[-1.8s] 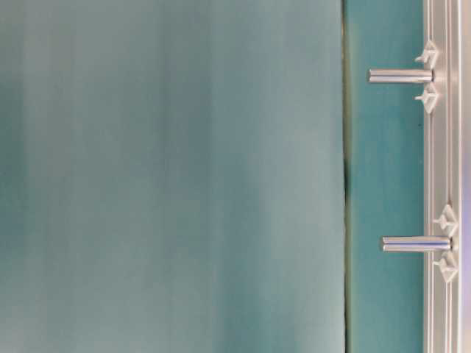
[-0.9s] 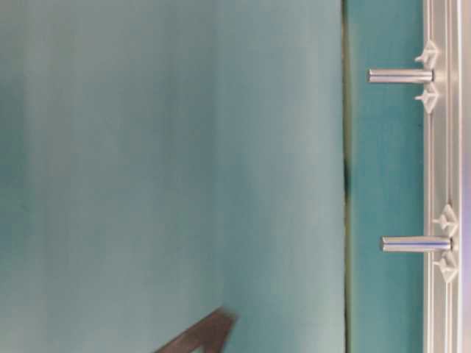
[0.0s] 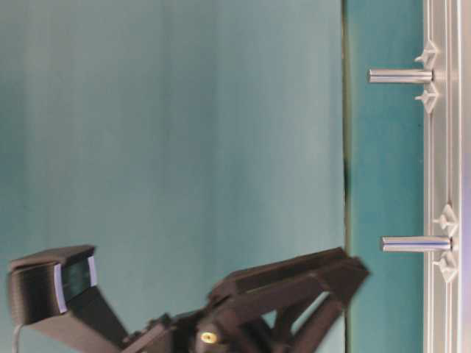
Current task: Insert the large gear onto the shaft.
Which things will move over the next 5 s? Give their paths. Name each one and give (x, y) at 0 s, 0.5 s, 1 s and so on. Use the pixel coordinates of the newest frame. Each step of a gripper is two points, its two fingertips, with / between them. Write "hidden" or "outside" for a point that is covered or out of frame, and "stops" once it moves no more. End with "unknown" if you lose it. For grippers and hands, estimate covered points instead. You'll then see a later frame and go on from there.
large blue gear: hidden hidden hidden hidden hidden hidden hidden hidden (447, 200) (374, 136) (377, 104)
robot's left gripper: (319, 243)/(333, 260) (427, 240)/outside outside outside outside outside outside outside (383, 171)/(435, 198) (294, 112)/(327, 126) (326, 67)/(366, 80)

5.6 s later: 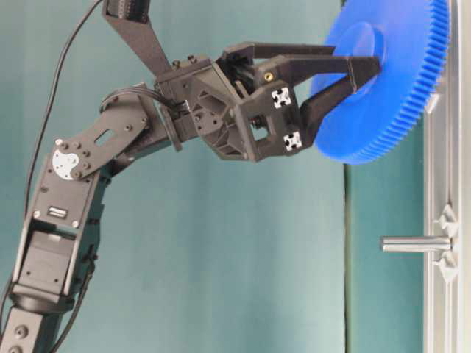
large blue gear: (380, 65) (377, 69) (374, 73) (372, 75) (372, 75) (372, 75) (369, 75) (369, 76) (371, 76) (380, 75) (398, 75)
robot's left gripper: (320, 43)/(359, 53) (324, 65)/(360, 75) (323, 75)/(359, 87) (324, 76)/(359, 87) (323, 81)/(360, 87) (317, 72)/(354, 73) (312, 74)/(347, 69) (311, 78)/(344, 73) (323, 78)/(358, 70) (323, 68)/(358, 59) (328, 62)/(364, 50)

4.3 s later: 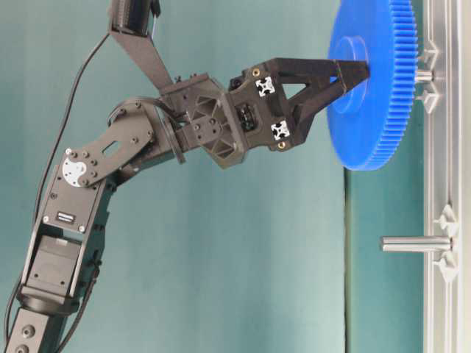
large blue gear: (372, 75) (391, 75) (409, 76) (420, 76) stops
robot's left gripper: (323, 73)/(358, 65) (328, 63)/(364, 53) (319, 59)/(353, 46) (306, 52)/(337, 39) (298, 90)/(326, 86) (254, 133)/(270, 124) (227, 216)/(223, 210) (235, 276)/(233, 286) (217, 319)/(208, 343) (237, 332)/outside (245, 329)/outside

